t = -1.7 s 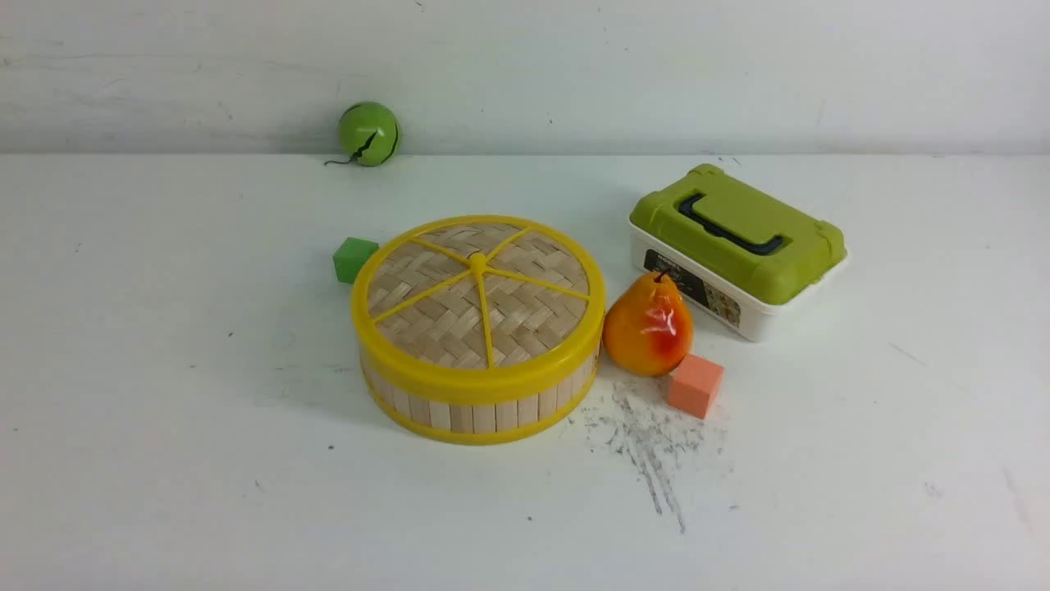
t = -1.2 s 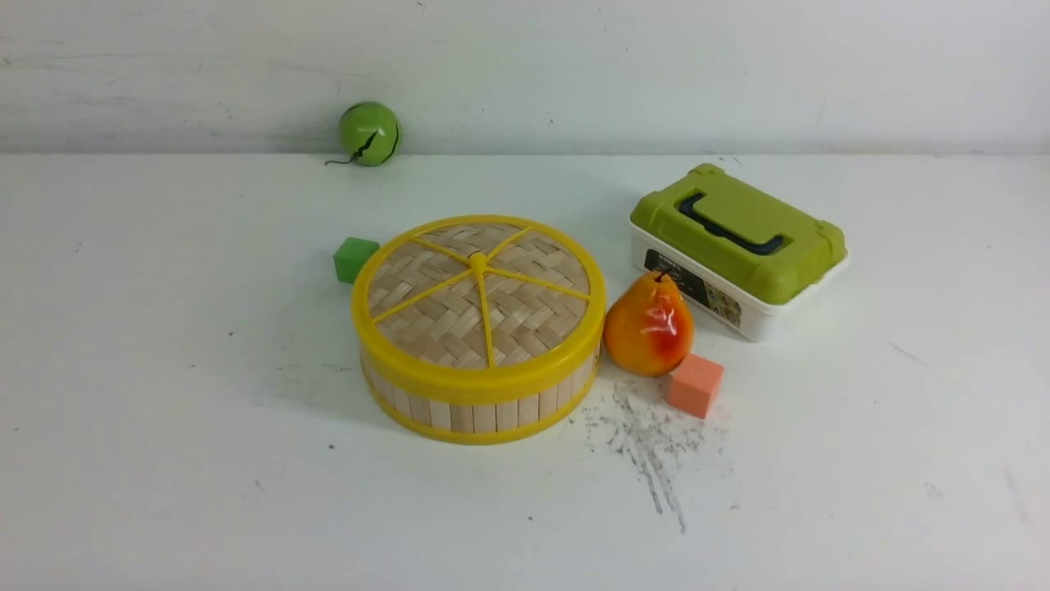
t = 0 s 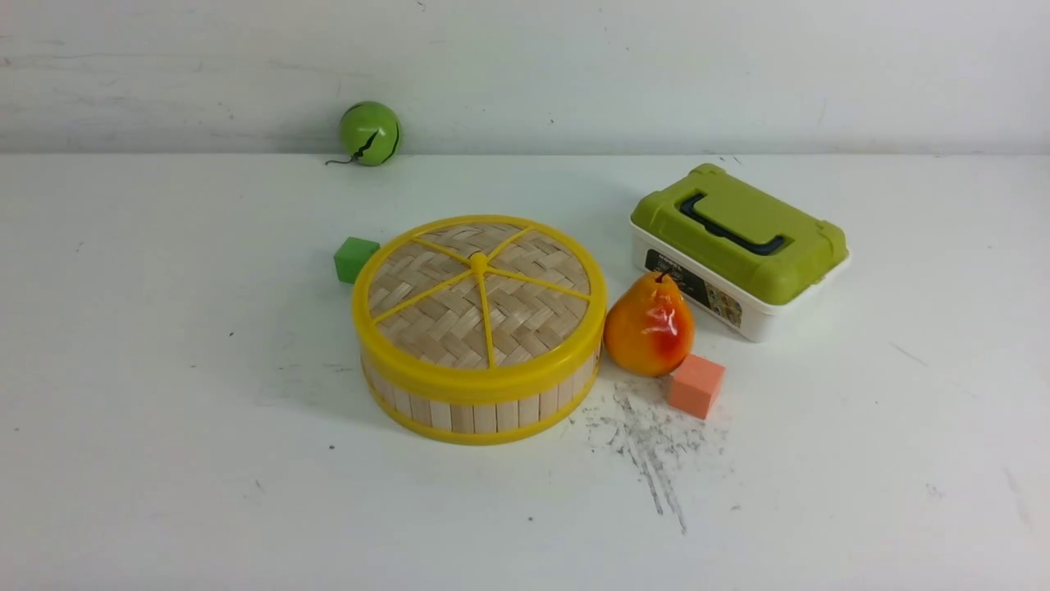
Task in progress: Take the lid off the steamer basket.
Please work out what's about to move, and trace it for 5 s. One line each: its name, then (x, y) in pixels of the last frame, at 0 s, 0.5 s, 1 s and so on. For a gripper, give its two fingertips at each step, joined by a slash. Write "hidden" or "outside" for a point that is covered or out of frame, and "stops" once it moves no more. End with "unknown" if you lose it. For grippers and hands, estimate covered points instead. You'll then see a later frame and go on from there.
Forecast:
yellow-rimmed woven steamer lid: (479, 304) (479, 304) (479, 304) (479, 304) (479, 304) (479, 304) (479, 304) (479, 304) (479, 304) (479, 304) (429, 179)
robot's left gripper: outside outside outside outside outside (122, 390)/(136, 383) (373, 289)/(385, 284) (463, 208)/(510, 216) (470, 238)/(512, 244) (475, 262)/(488, 264) (437, 129)/(453, 130)

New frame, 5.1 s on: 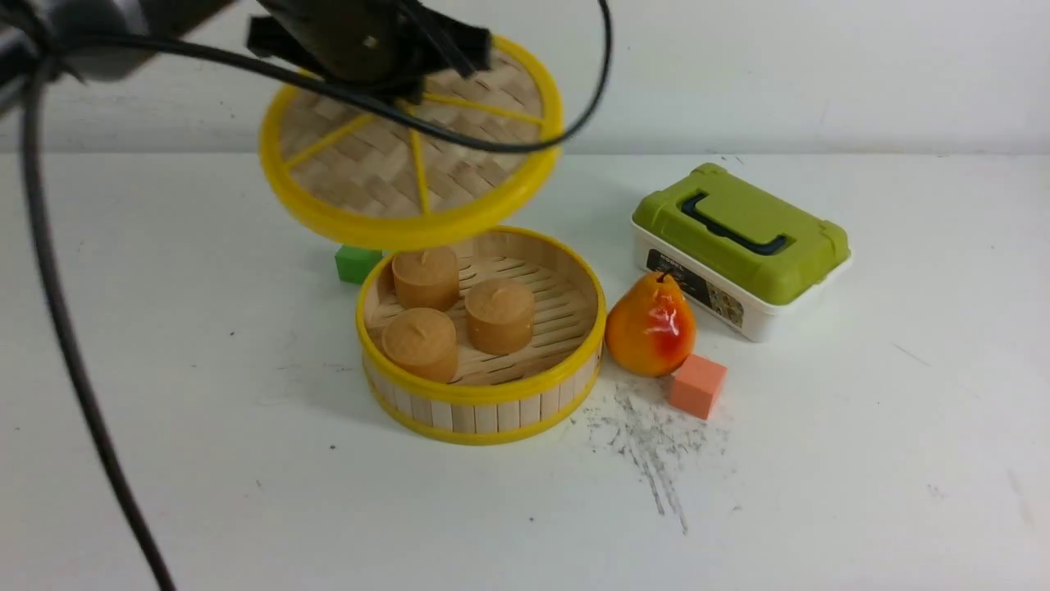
yellow-rimmed woven steamer lid: (412, 141) (186, 240) (207, 355) stops
robot's left gripper: (388, 83)/(404, 84) (105, 170)/(122, 169) (192, 320)/(205, 318) (156, 177)/(198, 169) outside outside outside outside outside outside outside

